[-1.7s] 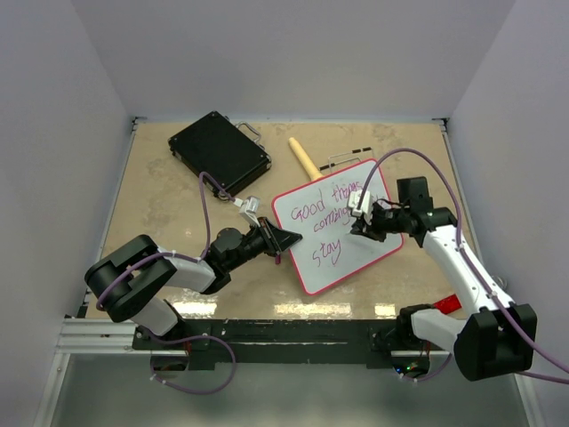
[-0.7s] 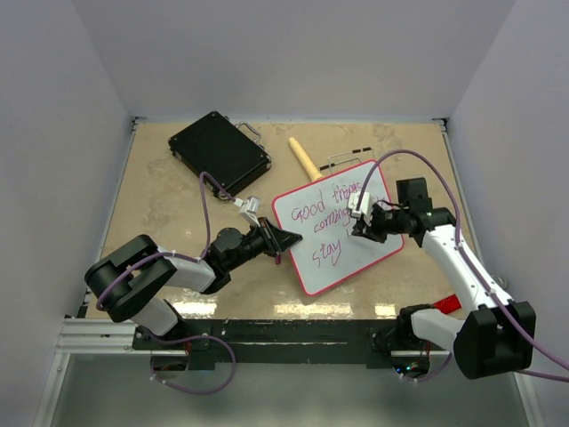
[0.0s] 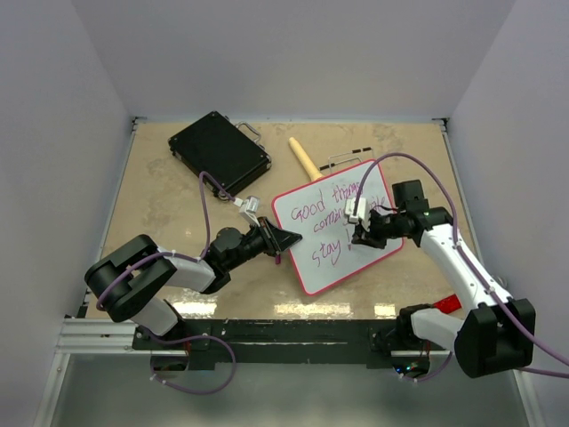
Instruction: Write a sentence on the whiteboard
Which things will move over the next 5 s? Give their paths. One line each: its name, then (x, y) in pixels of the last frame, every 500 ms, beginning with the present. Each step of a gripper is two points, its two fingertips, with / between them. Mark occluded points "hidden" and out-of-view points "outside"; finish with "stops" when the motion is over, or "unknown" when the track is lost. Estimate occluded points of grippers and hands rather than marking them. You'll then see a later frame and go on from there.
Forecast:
white marker pen: (363, 239) (364, 232) (364, 233) (364, 234) (367, 238) (366, 230) (365, 225) (366, 229) (366, 230) (367, 233) (367, 235)
robot's right gripper: (353, 240)/(353, 237) (354, 229)/(355, 226) (354, 234)/(354, 231) (353, 234)/(354, 231) (357, 239)/(358, 236) (355, 226)/(356, 223) (356, 225)/(357, 221) (357, 229)/(358, 226) (356, 230)/(357, 227) (357, 228)/(358, 225) (358, 236)/(358, 233)

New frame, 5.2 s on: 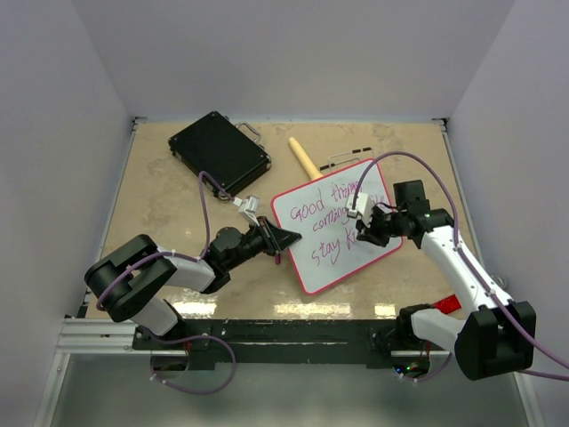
white marker pen: (367, 236) (368, 229) (368, 228) (368, 233) (368, 235) (367, 228) (368, 225) (370, 229) (374, 224) stops
robot's right gripper: (358, 236)/(358, 233) (358, 226)/(359, 223) (359, 227)/(360, 224) (359, 235)/(360, 232) (359, 236)/(360, 233) (358, 227)/(359, 224) (360, 222)/(361, 220) (362, 230)/(363, 227) (367, 224)/(368, 222) (365, 217)/(367, 214) (364, 217)/(366, 214)

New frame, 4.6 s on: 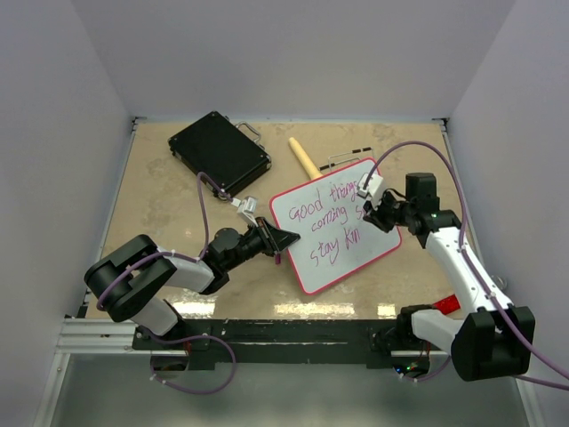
white marker pen: (374, 218) (375, 221) (375, 223) (375, 224) (374, 223) (373, 225) (373, 228) (374, 226) (375, 225) (377, 223) (384, 212)
robot's right gripper: (365, 216)/(367, 213) (364, 217)/(366, 214) (366, 225)/(367, 222) (366, 226)/(367, 223) (365, 222)/(366, 220) (363, 225)/(364, 222) (364, 230)/(365, 227) (365, 225)/(366, 222) (366, 224)/(367, 221) (368, 230)/(370, 227) (374, 203)/(376, 199)

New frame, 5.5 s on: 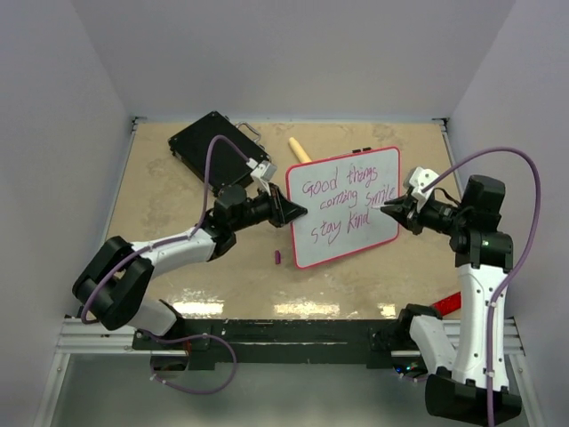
red-framed whiteboard: (345, 206) (339, 183) (330, 144) (328, 138) (343, 140) (346, 149) (343, 151) (337, 155) stops
robot's left gripper: (305, 209)/(305, 209) (301, 184)/(301, 184) (289, 147)/(289, 148) (287, 142)/(287, 143) (307, 144)/(308, 144) (310, 151)/(310, 151) (304, 158)/(304, 158) (298, 160)/(301, 162) (292, 159)/(303, 164) (276, 160)/(292, 164) (251, 180)/(271, 182)

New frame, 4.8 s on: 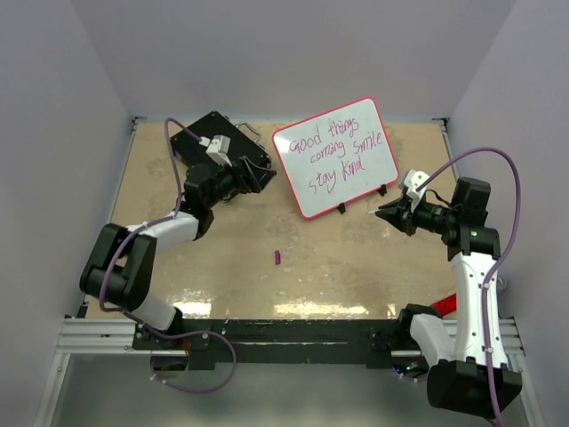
white marker pen: (387, 213) (387, 213) (387, 213) (387, 213) (387, 213) (387, 213) (387, 213) (380, 217) (365, 221) (357, 223) (355, 223)
magenta marker cap: (277, 257) (277, 257) (277, 257) hidden hidden hidden hidden (294, 233) (314, 237) (326, 239) (329, 239)
robot's left gripper: (255, 170)/(274, 172) (259, 232)/(279, 235) (266, 256)/(277, 257) (272, 256)/(282, 258) (272, 257)/(278, 258) (270, 255)/(276, 258) (278, 252)/(278, 252) (289, 237)/(289, 237) (316, 237)/(317, 237) (326, 241)/(326, 242) (330, 241)/(330, 241)
robot's right gripper: (378, 211)/(379, 208) (378, 211)/(380, 208) (378, 211)/(380, 208) (379, 211)/(380, 208) (379, 211)/(380, 208) (379, 211)/(380, 208) (379, 211)/(380, 208) (372, 217)/(373, 214) (352, 223)/(352, 221) (349, 225)/(349, 223) (345, 226)/(345, 223)

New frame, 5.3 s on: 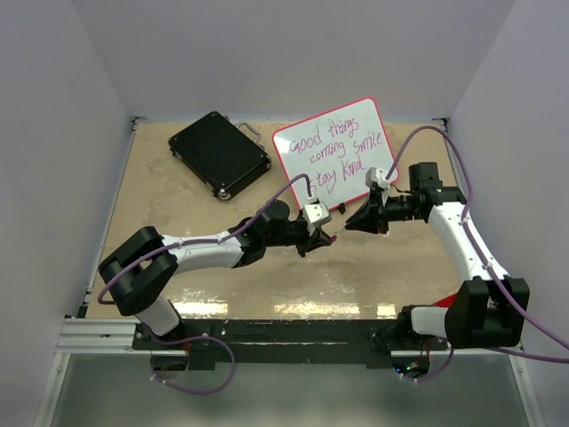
magenta marker cap: (332, 239) (332, 238) (332, 237) (332, 236) (332, 236) (334, 233) (336, 231) (335, 225) (338, 218) (337, 225) (337, 230)
robot's left gripper: (330, 241)/(330, 241) (330, 240)/(330, 240) (330, 238)/(330, 239) (330, 237)/(330, 237) (330, 236)/(330, 236) (332, 233)/(332, 233) (334, 231)/(334, 232) (335, 227)/(335, 227) (338, 223)/(338, 223) (338, 215)/(340, 220) (310, 194)/(322, 223)
robot's right gripper: (346, 225)/(347, 222) (347, 224)/(347, 221) (347, 224)/(347, 221) (346, 224)/(346, 221) (346, 223)/(346, 221) (345, 223)/(346, 221) (343, 224)/(343, 222) (341, 221)/(341, 219) (341, 218)/(341, 215) (342, 213)/(342, 210) (344, 224)/(344, 221)

